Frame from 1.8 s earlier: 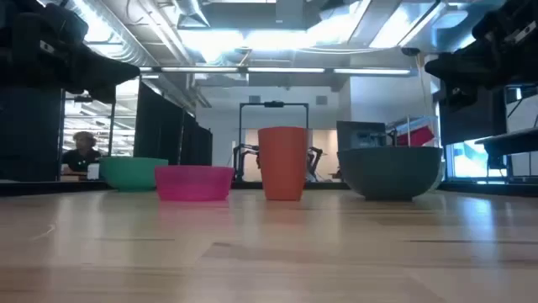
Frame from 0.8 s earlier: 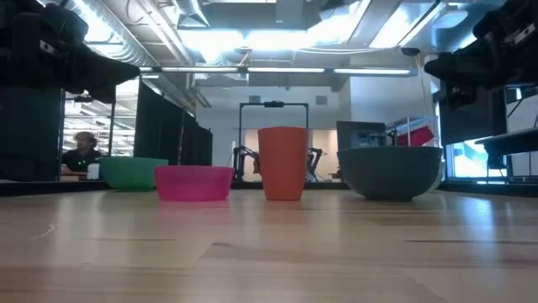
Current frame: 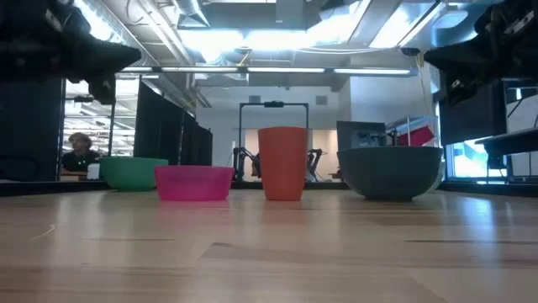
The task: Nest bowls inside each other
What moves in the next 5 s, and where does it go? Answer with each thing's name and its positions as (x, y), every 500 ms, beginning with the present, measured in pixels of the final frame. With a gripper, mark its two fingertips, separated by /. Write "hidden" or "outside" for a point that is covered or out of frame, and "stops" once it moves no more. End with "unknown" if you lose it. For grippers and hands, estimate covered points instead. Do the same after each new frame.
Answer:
gray bowl: (390, 173) (390, 173) (390, 173) (390, 173) (390, 173) (385, 159) (381, 142) (392, 156) (396, 168) (378, 171) hidden
large pale green bowl: (405, 176) (405, 176) (405, 176) (405, 176) (405, 176) (405, 176) (404, 176) (400, 176) (394, 176) (388, 168) (408, 163)
robot's left gripper: (141, 58)/(141, 58) (144, 55)/(144, 55) (144, 57)/(144, 57) (144, 61)/(144, 61) (144, 67)/(144, 67) (144, 67)/(144, 67) (144, 66)/(144, 66) (144, 66)/(144, 66) (144, 69)/(144, 69) stops
robot's right gripper: (425, 53)/(425, 53) (410, 48)/(410, 48) (386, 105)/(386, 105) (388, 128)/(395, 134) (384, 158)/(390, 161) (392, 165)/(392, 165) (410, 133)/(410, 133) (419, 144)/(419, 144) (411, 158)/(416, 159) (409, 173)/(415, 174) (404, 170)/(408, 172)

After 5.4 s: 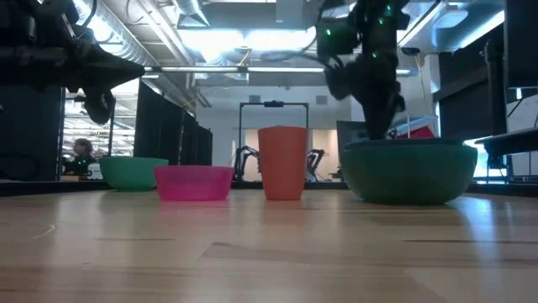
robot's left gripper: (144, 71)/(144, 71) (144, 75)/(144, 75) (144, 75)/(144, 75) (144, 75)/(144, 75) (144, 75)/(144, 75) (144, 74)/(144, 74) (144, 74)/(144, 74) (144, 73)/(144, 73) (144, 58)/(144, 58) (144, 72)/(145, 69) (133, 133)/(135, 135)
robot's right gripper: (372, 135)/(375, 139) (473, 37)/(460, 52) outside outside outside (440, 69)/(440, 69) (400, 123)/(400, 123) (408, 140)/(409, 143) (396, 115)/(398, 125) (395, 88)/(397, 98) (434, 105)/(432, 115)

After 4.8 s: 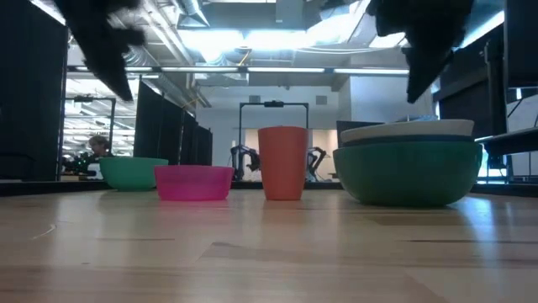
green bowl: (134, 173) (134, 173) (134, 173) (134, 173) (151, 164) (230, 114) (310, 65) (360, 60) (383, 85) (400, 107) (398, 107)
robot's left gripper: (130, 106)/(132, 106) (150, 136)/(152, 138) (145, 148)/(146, 149) (148, 165)/(149, 166) (146, 179)/(146, 179) (194, 110)/(194, 110) (301, 49)/(301, 49) (370, 62)/(370, 62) (390, 95)/(390, 95) (392, 96)/(391, 95) (384, 134)/(381, 136)
robot's right gripper: (412, 93)/(412, 102) (465, 111)/(461, 121) (474, 107)/(470, 119) (474, 107)/(473, 120) (473, 110)/(474, 121) (532, 74)/(529, 93) outside outside outside outside outside

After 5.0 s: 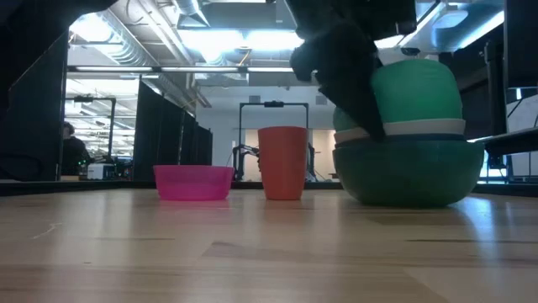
gray bowl: (402, 165) (408, 164) (408, 164) (405, 164) (400, 164) (395, 164) (391, 164) stops
large pale green bowl: (409, 173) (409, 173) (409, 173) (409, 173) (407, 173) (402, 173) (398, 173) stops
white bowl: (401, 149) (407, 149) (407, 149) (404, 149) (399, 149) (395, 148) (390, 148) stops
green bowl: (398, 107) (405, 113) (406, 114) (401, 115) (395, 115) (391, 115) (388, 115) (388, 122) (388, 129) stops
robot's left gripper: (384, 134)/(381, 136) (397, 96)/(396, 96) (404, 88)/(405, 86) (403, 116)/(403, 116) (374, 127)/(374, 127) (382, 123)/(382, 123) (382, 91)/(381, 91) (255, 66)/(254, 62) (184, 157)/(181, 157) (193, 157)/(192, 157) (202, 159)/(202, 158)

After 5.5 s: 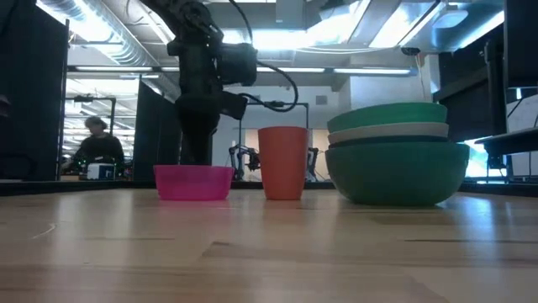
pink bowl: (193, 183) (195, 175) (238, 153) (310, 120) (382, 87) (379, 104) hidden hidden hidden hidden hidden
robot's left gripper: (203, 170)/(202, 169) (204, 188)/(204, 188) (225, 105)/(225, 105) (336, 46)/(336, 46) (363, 102)/(363, 102) (364, 122)/(365, 122) (354, 114)/(359, 109) (307, 31)/(307, 30) (251, 53)/(251, 53) (263, 108)/(262, 106) (274, 120)/(272, 119)

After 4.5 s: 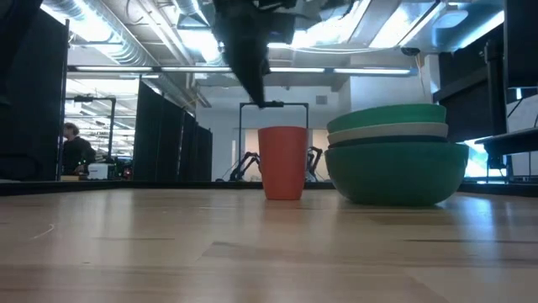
orange cup: (282, 163) (282, 163) (280, 163) (270, 161) (264, 157) stops
robot's left gripper: (263, 108)/(262, 106) (274, 120)/(272, 119) (273, 145)/(269, 145) (255, 143)/(255, 143) (253, 139)/(253, 139) (256, 139)/(253, 138) (272, 85)/(270, 83) outside outside outside outside
robot's right gripper: outside outside outside outside outside outside outside outside outside outside (441, 20)/(441, 20)

